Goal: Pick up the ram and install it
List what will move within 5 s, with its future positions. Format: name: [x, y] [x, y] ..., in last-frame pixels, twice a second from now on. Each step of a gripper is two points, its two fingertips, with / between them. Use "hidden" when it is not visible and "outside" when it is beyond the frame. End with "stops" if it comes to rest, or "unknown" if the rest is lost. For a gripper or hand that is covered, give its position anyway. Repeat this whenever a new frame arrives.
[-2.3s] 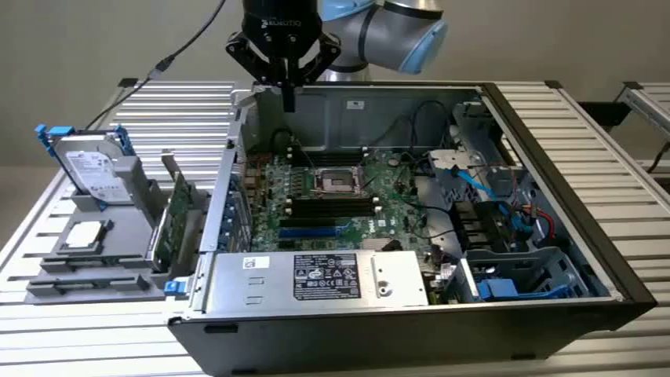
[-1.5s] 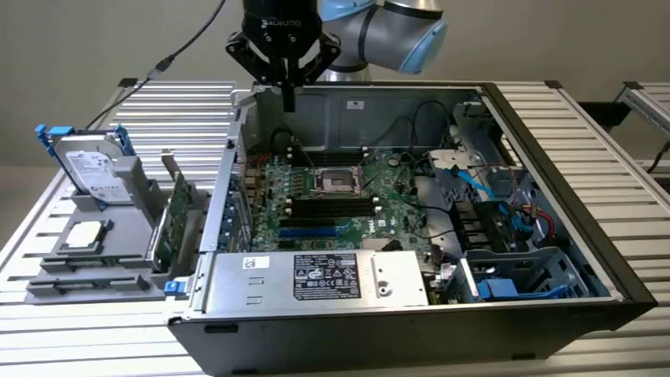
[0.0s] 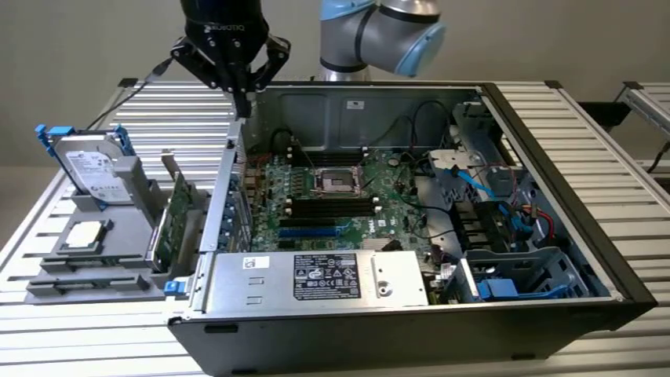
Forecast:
gripper: [243, 113]/[243, 113] [226, 118]/[225, 118] [210, 126]/[210, 126] [195, 134]/[195, 133] [180, 141]/[180, 141] [166, 149]/[165, 149] [151, 156]/[151, 156] [137, 164]/[136, 163] [122, 170]/[122, 170] [108, 177]/[108, 177] [94, 184]/[94, 184]

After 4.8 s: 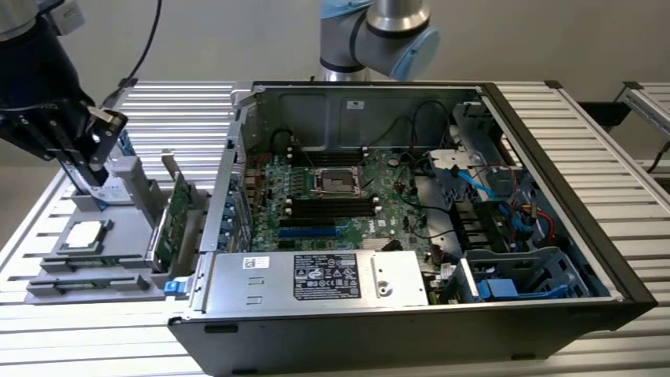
gripper: [100, 181]/[99, 181] [87, 188]/[87, 188] [77, 195]/[77, 195] [72, 202]/[72, 202] [70, 206]/[69, 206] [68, 208]/[68, 208] stops

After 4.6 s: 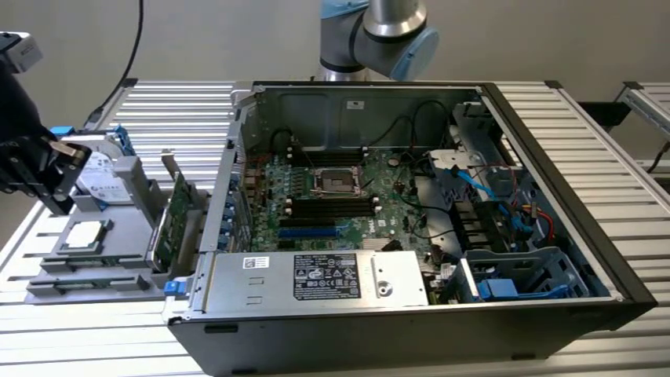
gripper: [67, 209]/[66, 209] [66, 211]/[66, 211] [67, 213]/[66, 213] [68, 215]/[67, 215] [68, 217]/[68, 218] [69, 219]/[68, 220] [70, 222]/[69, 222] [70, 224]/[70, 224] [71, 226]/[70, 226] stops

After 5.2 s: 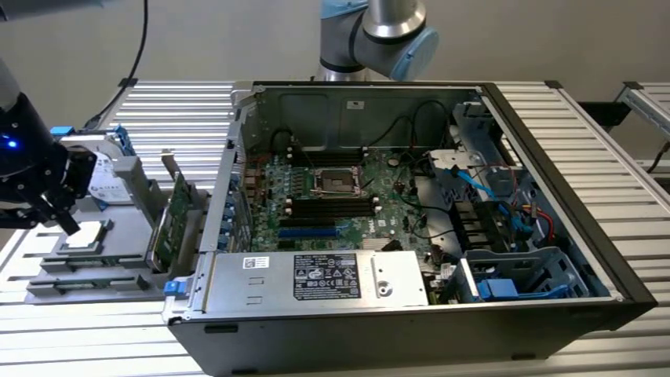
gripper: [72, 230]/[72, 230] [72, 231]/[72, 231] [72, 232]/[72, 232] [72, 233]/[72, 233] [72, 234]/[72, 234] [73, 235]/[72, 235] [73, 235]/[73, 236] [71, 236]/[71, 236] [72, 234]/[67, 242] [72, 233]/[62, 250] [71, 240]/[61, 258]

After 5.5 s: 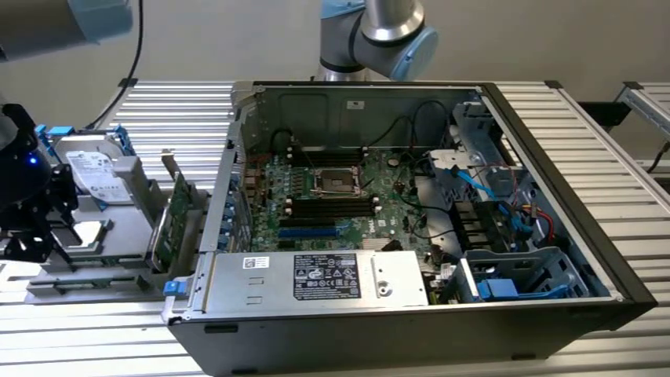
gripper: [74, 245]/[65, 263] [77, 249]/[68, 267] [81, 253]/[72, 271] [84, 257]/[76, 275] [87, 262]/[79, 279] [89, 266]/[83, 284] [93, 268]/[87, 286] [96, 271]/[90, 288] [98, 273]/[92, 291] [99, 276]/[94, 291] [98, 281]/[96, 288]

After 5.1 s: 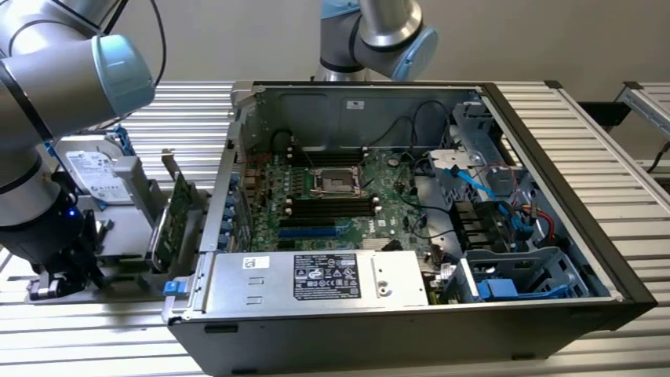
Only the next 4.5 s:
green RAM stick: [90, 285] [90, 285] [90, 285] [90, 284] [88, 281] [84, 275] [78, 268] [71, 258] [67, 249] [65, 244]
gripper: [98, 281]/[96, 288] [97, 283]/[97, 286] [97, 283]/[96, 286] [97, 283]/[96, 286] [95, 281]/[94, 284] [91, 277]/[90, 280] [84, 270]/[83, 273] [76, 262]/[75, 264] [69, 253]/[68, 256] [65, 243]/[64, 246]

